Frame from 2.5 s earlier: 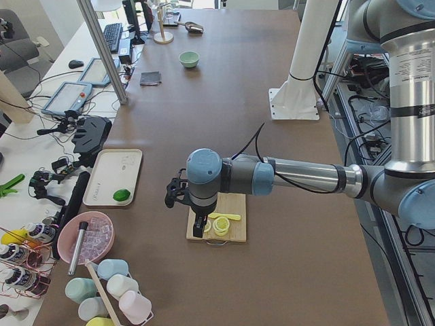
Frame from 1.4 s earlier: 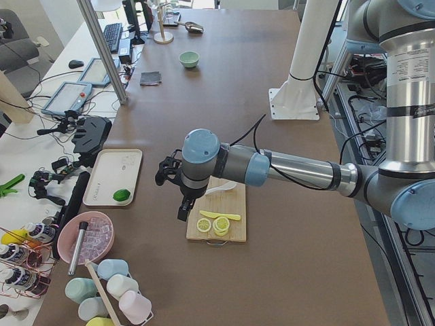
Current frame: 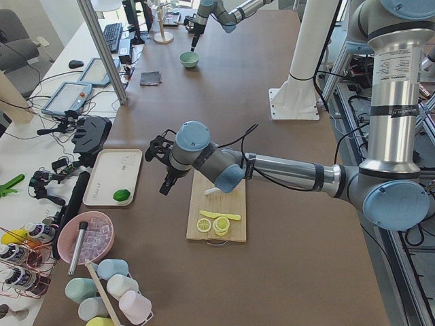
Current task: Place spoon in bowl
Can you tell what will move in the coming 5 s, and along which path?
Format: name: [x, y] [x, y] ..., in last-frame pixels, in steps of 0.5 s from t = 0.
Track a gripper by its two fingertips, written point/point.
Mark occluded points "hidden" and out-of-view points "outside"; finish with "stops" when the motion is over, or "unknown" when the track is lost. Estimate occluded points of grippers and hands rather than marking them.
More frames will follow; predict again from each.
green bowl: [189, 59] [189, 59] [195, 71] [202, 85] [209, 98] [210, 101] stops
white spoon: [222, 187] [222, 187] [222, 187] [222, 187] [222, 187] [222, 187] [222, 187] [222, 187] [222, 187] [220, 182] [218, 176]
robot's left gripper: [165, 191]/[177, 171] [165, 191]/[177, 171] [166, 192]/[177, 172] [166, 191]/[178, 172] [166, 191]/[178, 171] [169, 188]/[179, 168] [196, 187]/[198, 166] [211, 193]/[209, 176] [214, 195]/[212, 183] [215, 197]/[213, 187] [212, 190]/[212, 187]
robot's right gripper: [194, 55]/[196, 50] [194, 63]/[196, 59] [193, 65]/[193, 65] [198, 81]/[198, 80] [217, 99]/[217, 99] [213, 98]/[216, 95] [197, 67]/[202, 61] [195, 38]/[197, 33] [198, 24]/[199, 19] [200, 22]/[201, 17] [201, 22]/[202, 17]

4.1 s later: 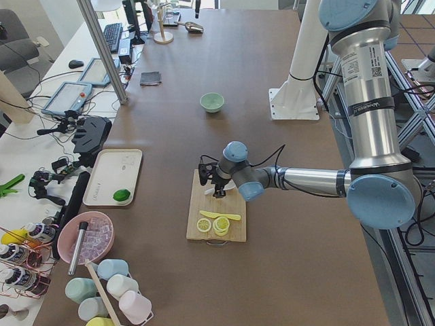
white spoon: [222, 187] [220, 181] [217, 174] [212, 150] [205, 110] [206, 105] stops
robot's left gripper: [214, 197]/[213, 185] [215, 196]/[213, 187] [211, 187]/[211, 184] [198, 151]/[198, 148] [199, 112]/[198, 110] [204, 103]/[202, 100] [208, 107]/[203, 94] [205, 116]/[204, 104] [191, 147]/[198, 134] [182, 209]/[193, 188] [197, 239]/[208, 216]
robot's right gripper: [199, 23]/[200, 18] [200, 22]/[201, 17] [202, 22]/[203, 17] [209, 21]/[210, 16] [215, 19]/[216, 14] [216, 19]/[217, 14] [216, 19]/[217, 14] [220, 21]/[221, 15] [222, 19]/[223, 14] [224, 13]/[224, 8] [225, 8]/[225, 4]

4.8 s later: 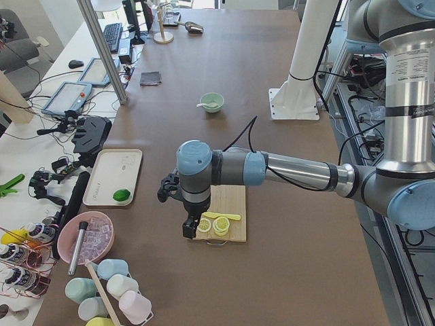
robot's left gripper: [192, 234]/[202, 210] [198, 237]/[208, 214] [194, 238]/[205, 214] [201, 248]/[211, 224] stops

